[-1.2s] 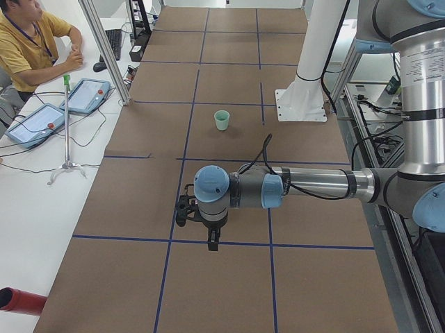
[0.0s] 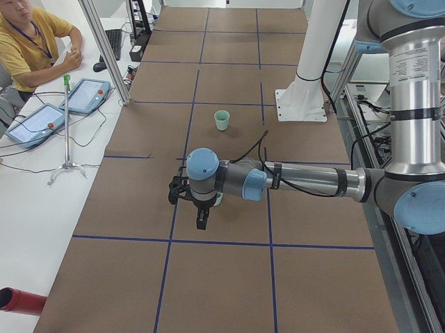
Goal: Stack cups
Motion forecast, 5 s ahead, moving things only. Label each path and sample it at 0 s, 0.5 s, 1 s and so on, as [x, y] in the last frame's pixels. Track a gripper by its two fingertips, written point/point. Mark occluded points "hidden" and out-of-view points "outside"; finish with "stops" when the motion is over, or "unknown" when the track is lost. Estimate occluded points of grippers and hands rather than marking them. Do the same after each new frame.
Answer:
pale green cup: [216, 196] [216, 196] [214, 192] [211, 181] [208, 170] [203, 150] [200, 118] [213, 110] [220, 110] [222, 116] hidden
black robot gripper: [201, 229]/[202, 223] [206, 218]/[207, 210] [209, 206]/[210, 197] [209, 192]/[209, 185] [209, 177]/[208, 172] [208, 155]/[206, 152] [206, 119]/[203, 116] [219, 110]/[216, 108] [226, 109]/[223, 108] [229, 111]/[224, 109] [221, 133]/[218, 130]

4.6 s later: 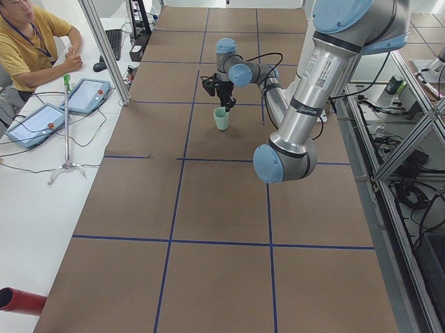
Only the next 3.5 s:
black robot gripper: [229, 111]/[224, 109] [220, 137]/[217, 134] [210, 163]/[210, 158] [210, 193]/[211, 188] [217, 227]/[218, 222] [220, 243]/[221, 238] [218, 245]/[220, 240] [218, 246]/[219, 241]

